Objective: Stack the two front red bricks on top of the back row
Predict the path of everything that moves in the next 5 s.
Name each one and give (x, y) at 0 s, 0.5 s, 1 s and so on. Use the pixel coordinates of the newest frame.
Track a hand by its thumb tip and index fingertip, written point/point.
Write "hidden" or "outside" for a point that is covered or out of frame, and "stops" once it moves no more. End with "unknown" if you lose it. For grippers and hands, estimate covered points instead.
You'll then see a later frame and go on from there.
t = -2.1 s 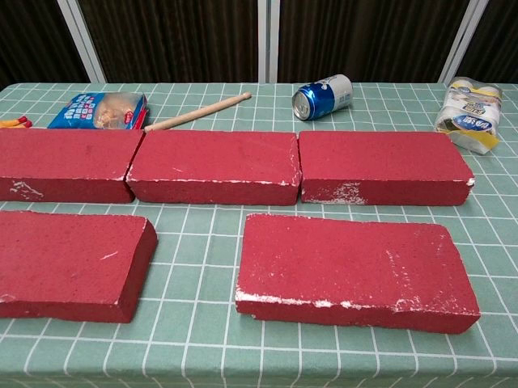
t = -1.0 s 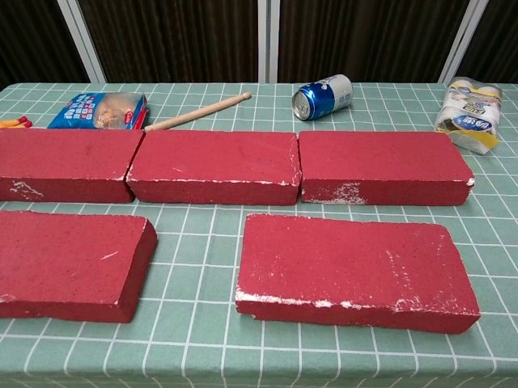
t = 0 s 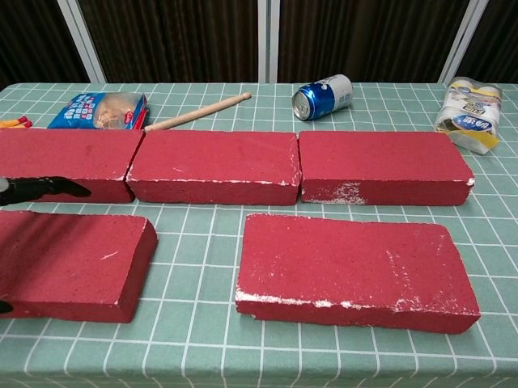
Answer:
red brick: (55, 265) (56, 262) (57, 259) (58, 256) (58, 226) (63, 157) (79, 106) (94, 120) (95, 135) (98, 139) (101, 139)
left robot hand: (12, 308)/(91, 193) (39, 305)/(108, 200) (46, 304)/(110, 203) (43, 304)/(109, 201) (36, 278)/(107, 166) (46, 202)/(111, 100) (77, 140)/(132, 57) (102, 149)/(151, 78) (105, 164)/(156, 97) (110, 167)/(160, 102) (114, 167)/(162, 102)

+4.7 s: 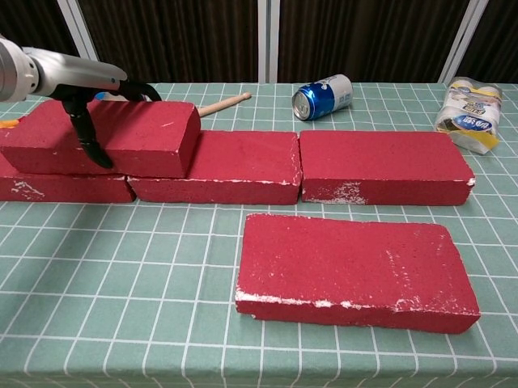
left robot hand: (111, 167)/(161, 100) (116, 168)/(163, 103) (120, 167)/(165, 100) (121, 168)/(165, 102) (118, 171)/(165, 104) (117, 168)/(165, 102) (100, 150)/(150, 78) (79, 130)/(130, 51) outside outside outside
right robot hand: outside outside outside outside outside outside outside outside outside (442, 319)/(362, 194) (410, 319)/(342, 208)

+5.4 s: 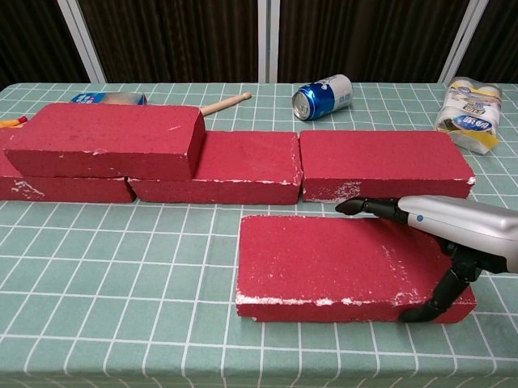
red brick with chipped white edge: (350, 270) (355, 257) (350, 146) (323, 116) (299, 134) (288, 134) (286, 136) (282, 137) (280, 138) stops
right robot hand: (400, 317)/(336, 209) (403, 305)/(339, 192) (399, 190)/(336, 80) (367, 146)/(309, 62) (337, 160)/(290, 85) (326, 159)/(279, 88) (323, 159)/(276, 90) (319, 162)/(273, 91) (317, 163)/(272, 93) (317, 165)/(273, 94) (316, 168)/(273, 97)

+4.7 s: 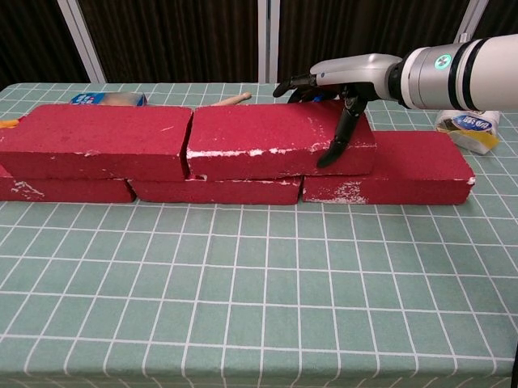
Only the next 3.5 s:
right robot hand: (317, 166)/(274, 95) (315, 169)/(272, 99) (312, 168)/(271, 98) (312, 169)/(270, 99) (314, 164)/(272, 92) (407, 137)/(363, 43) (476, 118)/(431, 8) outside

